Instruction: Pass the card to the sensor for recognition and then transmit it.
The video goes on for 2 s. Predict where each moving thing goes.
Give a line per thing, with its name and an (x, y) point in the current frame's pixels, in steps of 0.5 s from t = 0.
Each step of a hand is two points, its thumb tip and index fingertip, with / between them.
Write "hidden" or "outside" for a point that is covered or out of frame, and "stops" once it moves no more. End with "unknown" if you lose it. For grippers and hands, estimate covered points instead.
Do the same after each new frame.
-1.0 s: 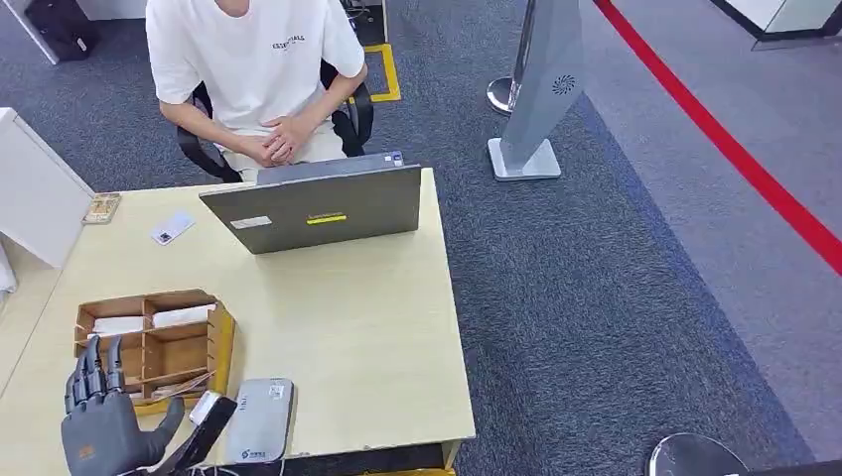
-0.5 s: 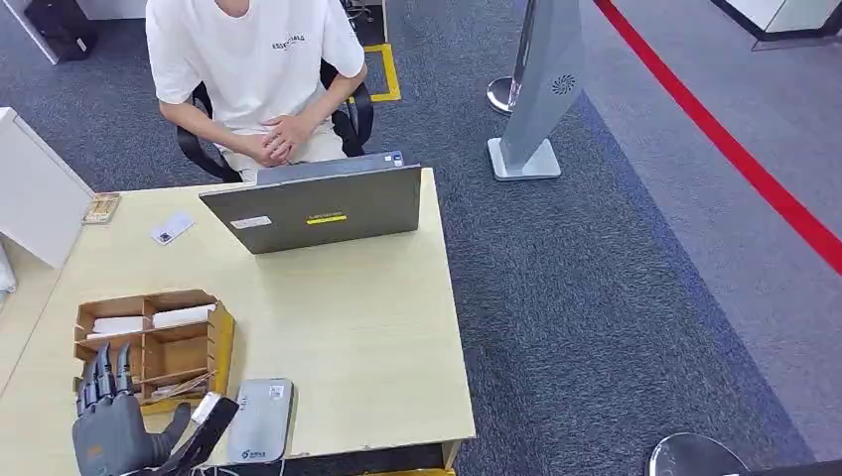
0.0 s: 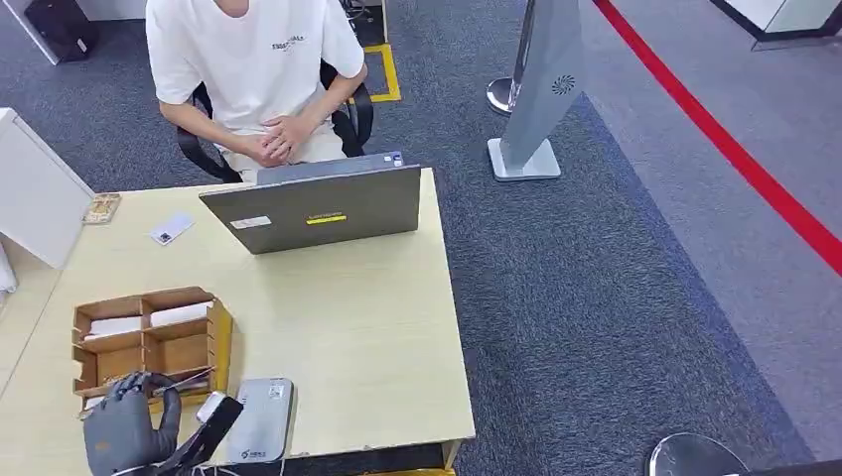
card in clear sleeve: (183, 383) (185, 377) (179, 369) (177, 335) (150, 297)
black robot hand: (171, 391)/(171, 383) (175, 391)/(174, 383) (163, 384)/(163, 375) (153, 353)/(154, 344) (125, 316)/(125, 306)
human hand on the right: (262, 124)/(261, 145) (264, 124)/(262, 145) (263, 124)/(262, 145) (272, 121)/(267, 145) (223, 119)/(209, 148)

